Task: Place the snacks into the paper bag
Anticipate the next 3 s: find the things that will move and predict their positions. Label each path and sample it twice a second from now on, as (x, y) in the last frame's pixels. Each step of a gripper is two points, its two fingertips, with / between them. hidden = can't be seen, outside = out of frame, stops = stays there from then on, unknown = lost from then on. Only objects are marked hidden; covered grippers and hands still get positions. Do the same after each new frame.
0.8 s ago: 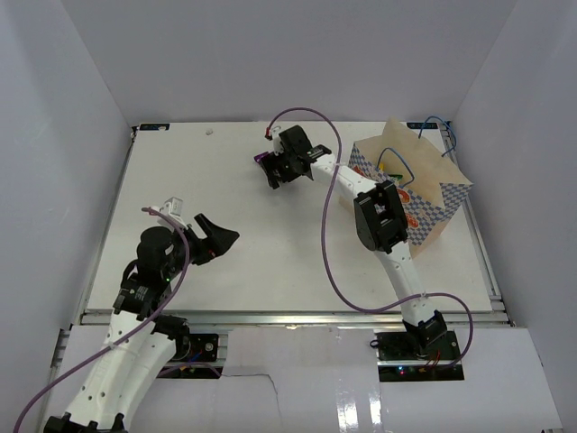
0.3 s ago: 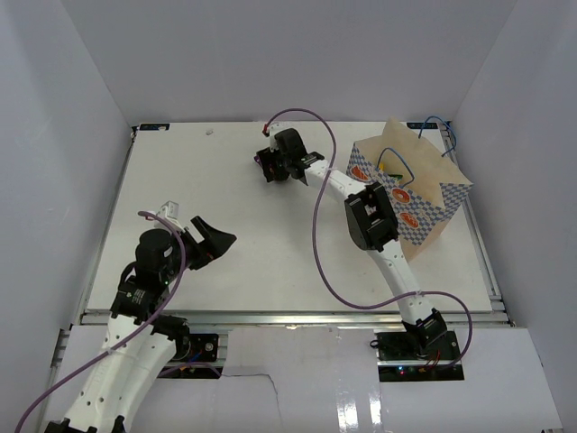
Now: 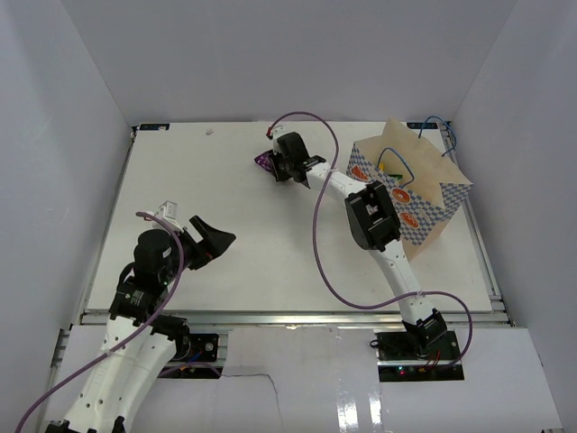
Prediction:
purple snack packet: (267, 162) (258, 177) (379, 94) (401, 137) hidden hidden hidden
robot's left gripper: (214, 246)/(234, 235) (211, 244)/(230, 234) (212, 235)/(233, 228) (219, 231)/(239, 225) (215, 225)/(236, 221) (204, 192)/(227, 193) (208, 194)/(230, 196)
robot's right gripper: (275, 174)/(280, 172) (271, 186)/(273, 183) (385, 106)/(389, 102) (413, 154)/(418, 150) (411, 142)/(441, 122) (422, 152)/(457, 136) (425, 185)/(462, 177)

